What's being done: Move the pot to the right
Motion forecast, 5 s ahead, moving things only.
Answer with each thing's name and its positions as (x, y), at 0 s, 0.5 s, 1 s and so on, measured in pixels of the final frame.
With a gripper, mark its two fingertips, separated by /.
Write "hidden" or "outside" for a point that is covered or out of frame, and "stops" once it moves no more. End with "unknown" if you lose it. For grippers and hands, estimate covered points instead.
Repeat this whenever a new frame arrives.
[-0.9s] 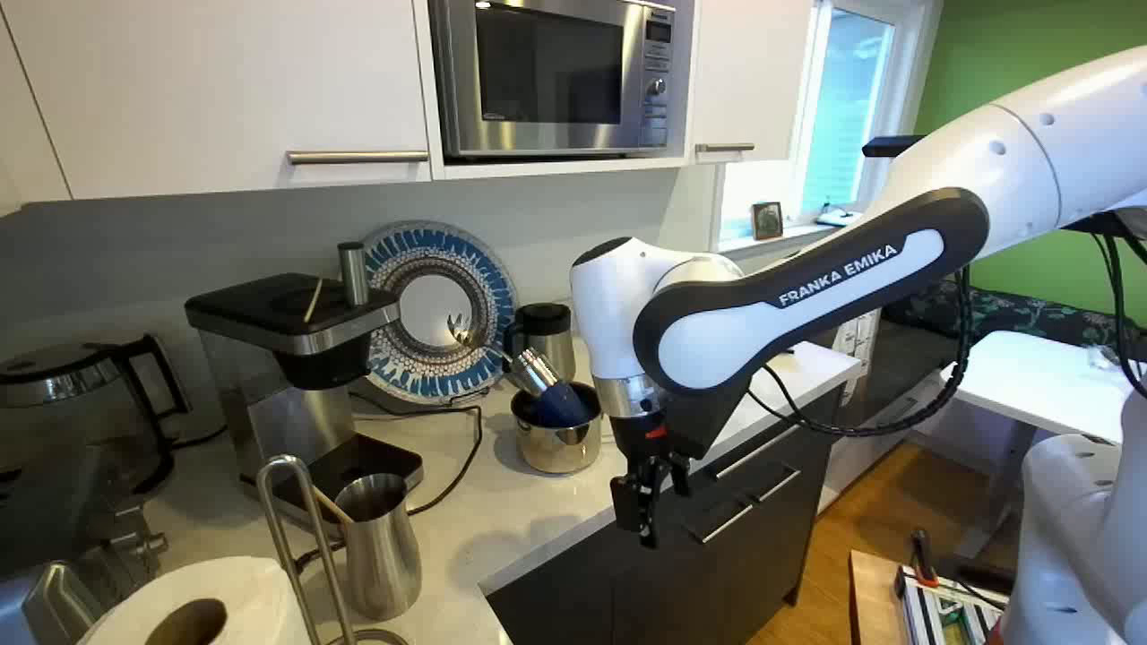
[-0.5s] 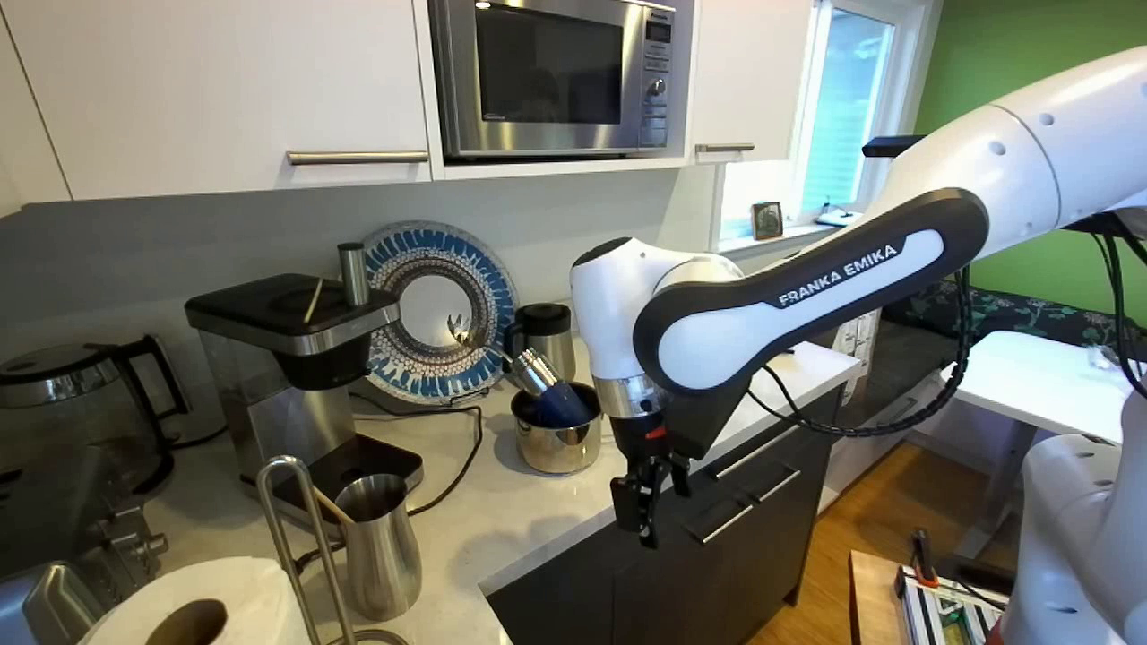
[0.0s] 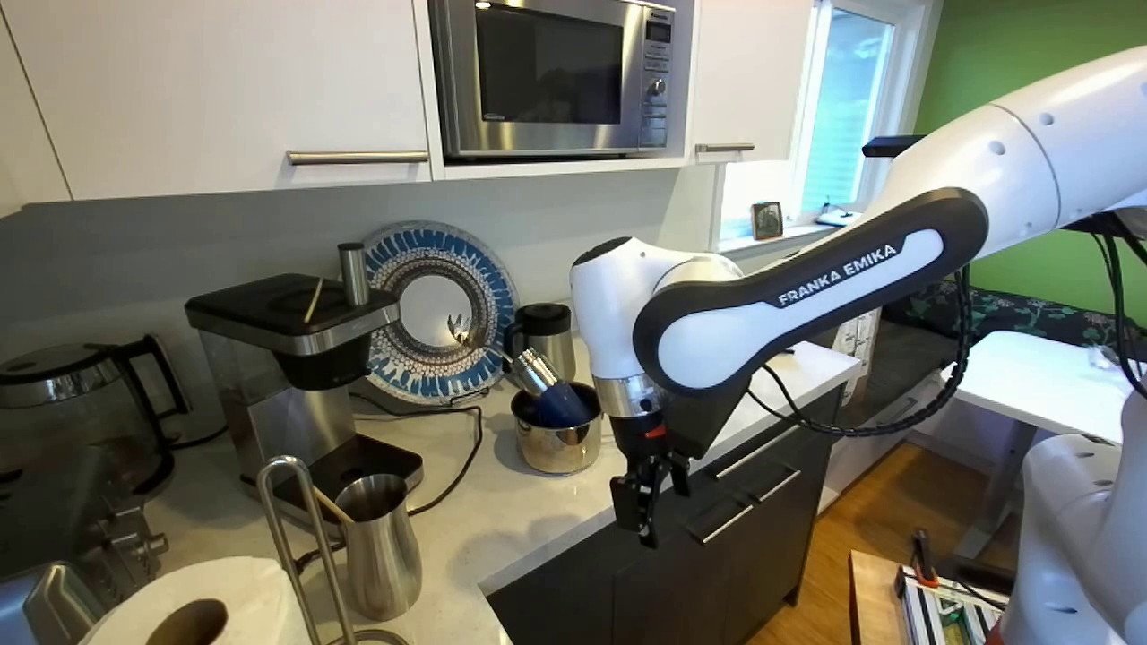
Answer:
blue and silver tumbler: (548, 391) (548, 391) (548, 391) (548, 391) (548, 391) (548, 391) (548, 391) (548, 391) (547, 392) (551, 390) (568, 376)
metal pasta spoon: (493, 351) (493, 351) (493, 351) (493, 351) (493, 351) (493, 351) (493, 351) (493, 351) (490, 354) (496, 351) (522, 336)
gripper: (683, 493)/(653, 540) (651, 428)/(623, 466) (619, 393)/(605, 431) (611, 394)/(598, 432) (600, 386)/(590, 421) (576, 398)/(570, 430) (557, 415)/(552, 446) (554, 440)/(552, 459) (553, 448)/(553, 450) (553, 447)/(553, 449) (561, 429)/(561, 431)

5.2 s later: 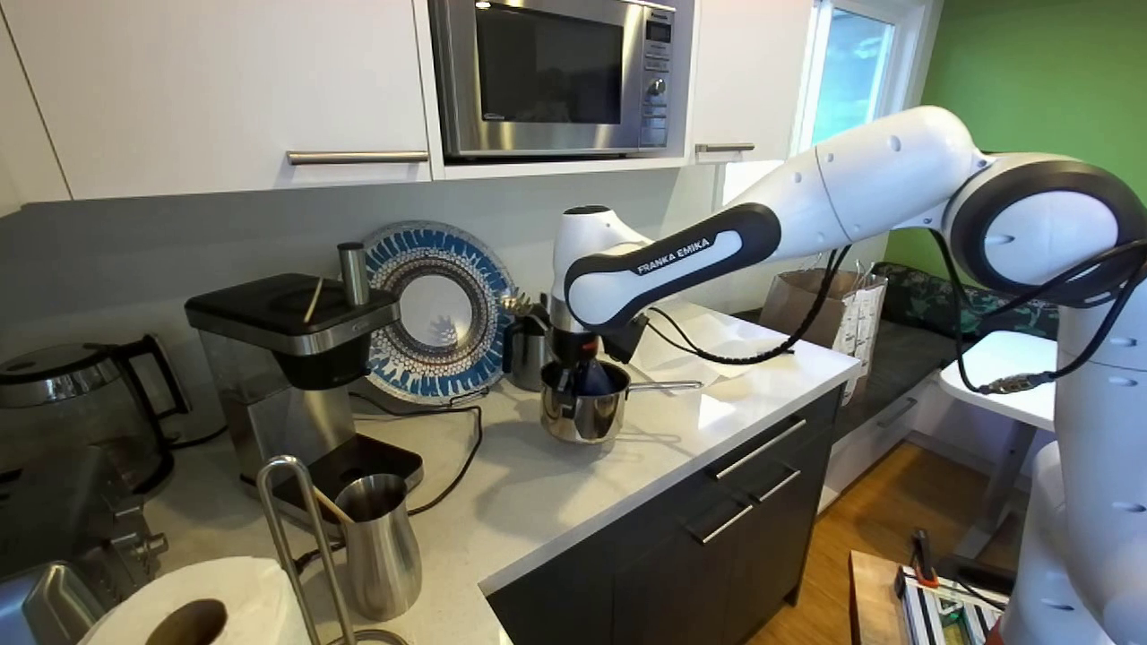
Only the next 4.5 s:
steel pot with long handle: (586, 403) (622, 375) (656, 357) (676, 356) (686, 363) (684, 373) stops
blue and silver tumbler: (581, 366) (619, 338) (654, 322) (675, 323) (686, 331) (683, 342) stops
metal pasta spoon: (541, 324) (589, 297) (627, 283) (653, 283) (670, 290) (668, 301) (661, 307) stops
gripper: (570, 415)/(570, 417) (604, 385)/(602, 386) (636, 362)/(635, 363) (656, 358)/(654, 359) (664, 364)/(662, 365) (660, 377)/(658, 378) (656, 366)/(649, 369) (662, 351)/(638, 360) (672, 362)/(643, 377) (709, 377)/(679, 394)

